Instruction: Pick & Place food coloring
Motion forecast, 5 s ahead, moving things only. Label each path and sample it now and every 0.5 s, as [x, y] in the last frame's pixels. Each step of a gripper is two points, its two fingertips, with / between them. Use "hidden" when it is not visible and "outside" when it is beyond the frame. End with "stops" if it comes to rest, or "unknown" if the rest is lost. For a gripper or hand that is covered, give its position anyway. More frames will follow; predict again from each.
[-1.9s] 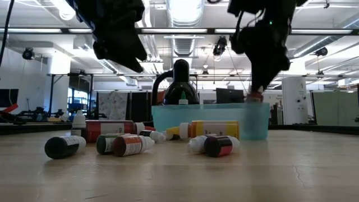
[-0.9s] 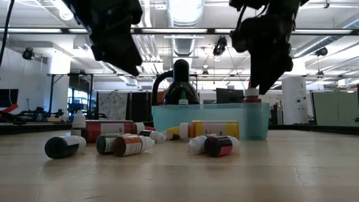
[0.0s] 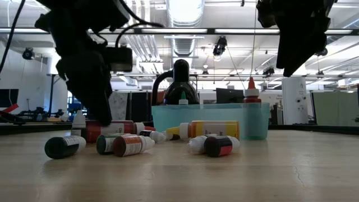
large red food coloring bottle: [117, 131] [124, 113] [138, 84] [161, 68] [184, 51] [208, 35] [208, 35] [208, 35] [207, 39] [218, 61] [236, 90]
robot's left gripper: [111, 127]/[110, 127] [110, 139]/[109, 142] [134, 91]/[134, 89] [177, 43]/[177, 39] [197, 48]/[198, 45] [204, 47]/[205, 44] [205, 45]/[206, 41] [205, 46]/[207, 42] [203, 50]/[205, 46] [174, 72]/[180, 70] [150, 90]/[155, 88]
robot's right gripper: [280, 70]/[286, 76] [279, 69]/[285, 76] [255, 24]/[258, 38] [232, 14]/[230, 26] [226, 17]/[224, 27] [225, 17]/[224, 28] [221, 23]/[221, 32] [221, 25]/[221, 31] [220, 27]/[221, 32] [230, 51]/[232, 54] [246, 76]/[249, 78]

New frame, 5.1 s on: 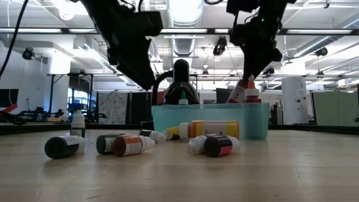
large red food coloring bottle: [238, 95] [254, 104] [253, 109] [251, 110] [248, 111] [245, 112] stops
robot's left gripper: [149, 87]/[154, 85] [128, 93]/[135, 90] [130, 99]/[139, 95] [128, 101]/[137, 97] [122, 103]/[131, 99] [109, 106]/[115, 106] [127, 99]/[127, 100] [179, 101]/[176, 101] [185, 122]/[184, 126] [187, 126]/[186, 129] [188, 131]/[188, 134]
robot's right gripper: [246, 80]/[249, 82] [260, 92]/[262, 93] [255, 96]/[258, 97] [248, 97]/[251, 98] [243, 94]/[248, 95] [233, 66]/[237, 68] [261, 43]/[261, 46] [298, 40]/[300, 45] [306, 43]/[307, 49] [298, 44]/[300, 48] [300, 50]/[303, 53]

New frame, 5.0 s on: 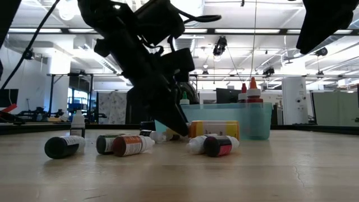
large yellow food coloring bottle: [206, 131] [206, 131] [179, 87] [77, 78] hidden hidden hidden hidden hidden hidden hidden
robot's left gripper: [188, 131]/[188, 134] [186, 135]/[186, 137] [158, 86]/[157, 85] [58, 67]/[56, 66] outside outside outside [3, 92]/outside outside/[1, 59] outside outside

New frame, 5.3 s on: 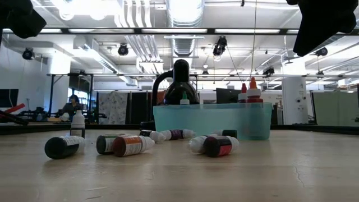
large yellow food coloring bottle: hidden hidden hidden hidden [32, 73] [131, 58] [170, 84] [168, 110] [169, 112] stops
robot's left gripper: outside outside outside outside [30, 55]/[38, 51] [129, 47]/[134, 43] [162, 74]/[166, 73] [162, 100]/[165, 100] [162, 100]/[166, 100] [159, 82]/[164, 82] [109, 62]/[96, 58]
robot's right gripper: [296, 53]/[299, 55] [296, 53]/[299, 56] [296, 53]/[299, 55] [296, 53]/[299, 55] [296, 52]/[299, 55] [295, 52]/[299, 55] [295, 52]/[299, 55] [299, 62]/[303, 64] stops

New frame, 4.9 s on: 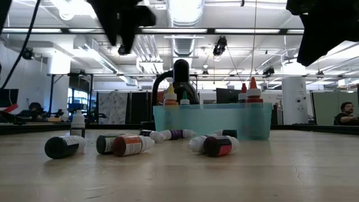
small dark bottle with white cap: [78, 127] [78, 127] [78, 127] [78, 127] [78, 127] [79, 127] [81, 127] [119, 90] [176, 53] [192, 86] [200, 113]
robot's left gripper: [125, 54]/[114, 50] [95, 92]/[77, 91] [86, 118]/[67, 118] [89, 122]/[75, 123] [87, 123]/[75, 124] [89, 124]/[78, 126] [86, 125]/[81, 126] [123, 87]/[121, 87] [179, 51]/[179, 51] [195, 89]/[195, 89] [200, 113]/[201, 113]

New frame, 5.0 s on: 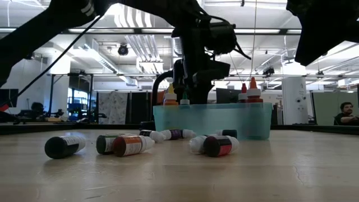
small dark bottle with white cap: [200, 113] [200, 121] hidden hidden hidden hidden hidden hidden hidden hidden hidden
robot's left gripper: [200, 113]/[201, 113] [201, 120]/[203, 121] [202, 120]/[204, 120] [203, 119]/[205, 120] [205, 88]/[208, 88] [172, 79]/[172, 77] [106, 100]/[112, 95] [77, 115]/[90, 110] [49, 136]/[56, 134] [43, 141]/[45, 139] [48, 128]/[50, 123]
robot's right gripper: [298, 63]/[302, 65] [299, 64]/[303, 67] [299, 65]/[303, 67] [299, 65]/[303, 67] [299, 65]/[303, 67] [300, 65]/[303, 67] [302, 66]/[305, 67] [303, 66]/[306, 68] [293, 46]/[293, 52] [276, 41]/[280, 51] [264, 62]/[270, 69]

